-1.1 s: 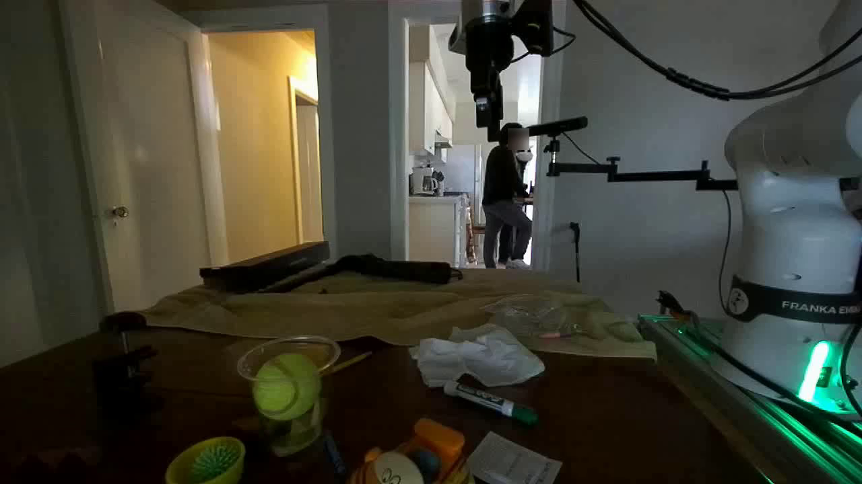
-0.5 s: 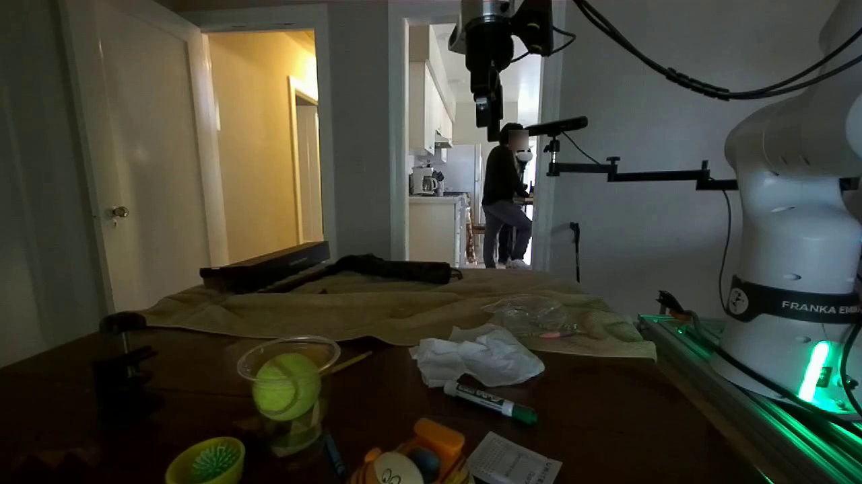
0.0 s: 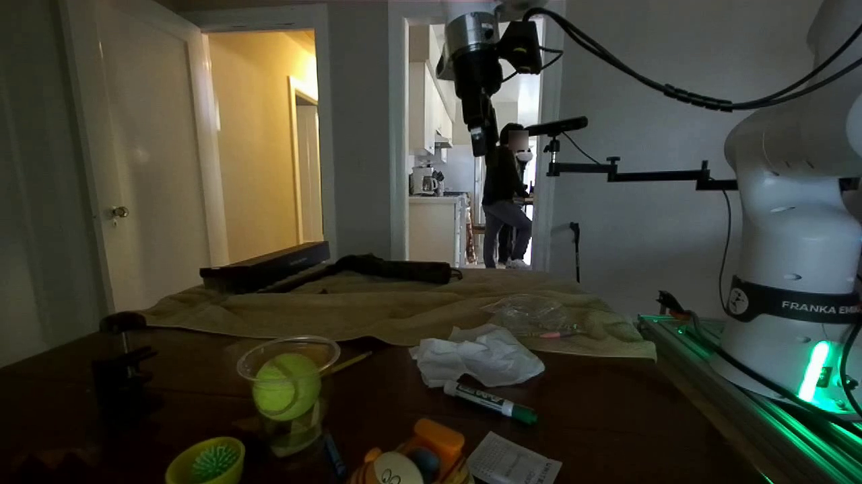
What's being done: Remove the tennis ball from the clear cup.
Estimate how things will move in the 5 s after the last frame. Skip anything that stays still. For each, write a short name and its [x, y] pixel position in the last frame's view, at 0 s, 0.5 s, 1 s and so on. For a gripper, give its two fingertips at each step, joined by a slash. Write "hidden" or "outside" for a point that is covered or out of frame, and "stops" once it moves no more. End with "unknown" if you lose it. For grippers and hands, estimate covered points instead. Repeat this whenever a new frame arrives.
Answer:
gripper: [491, 165]/[480, 158] [477, 222]/[474, 225] [441, 245]/[444, 253] [394, 244]/[393, 251] [384, 254]/[381, 263] [345, 284]/[340, 302] [312, 298]/[303, 321] [300, 314]/[291, 334] [301, 326]/[291, 350] [296, 346]/[287, 371] [292, 349]/[281, 379]

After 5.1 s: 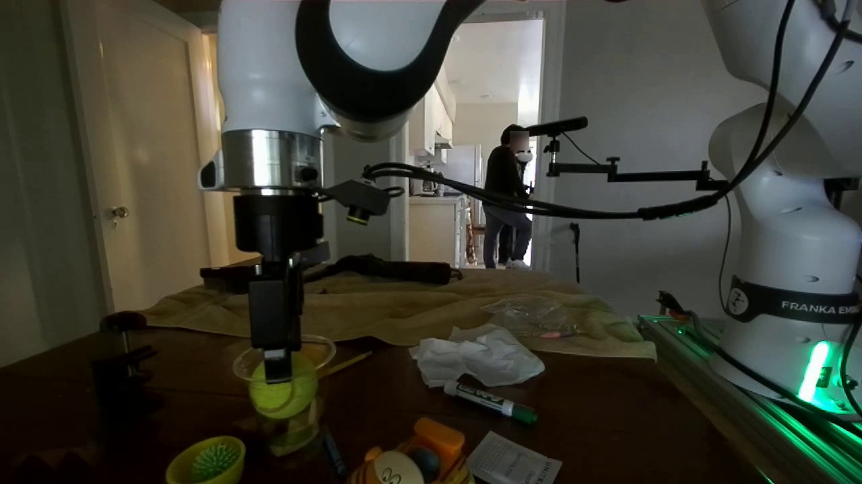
yellow-green tennis ball: [283, 384] [285, 390] [285, 391] [274, 394] [277, 345] [281, 293] [285, 241] [294, 297] [294, 325] [290, 339] [286, 353]
clear plastic cup: [285, 391] [288, 394] [288, 394] [277, 404] stops
gripper: [291, 349]/[280, 379] [292, 362]/[285, 386] [292, 362]/[286, 387] [282, 363]/[277, 390] [261, 307]/[253, 327] [267, 229]/[251, 236] [299, 225]/[281, 231] [307, 278]/[288, 288] [309, 325]/[292, 339] [304, 333]/[286, 348] [305, 303]/[275, 324]

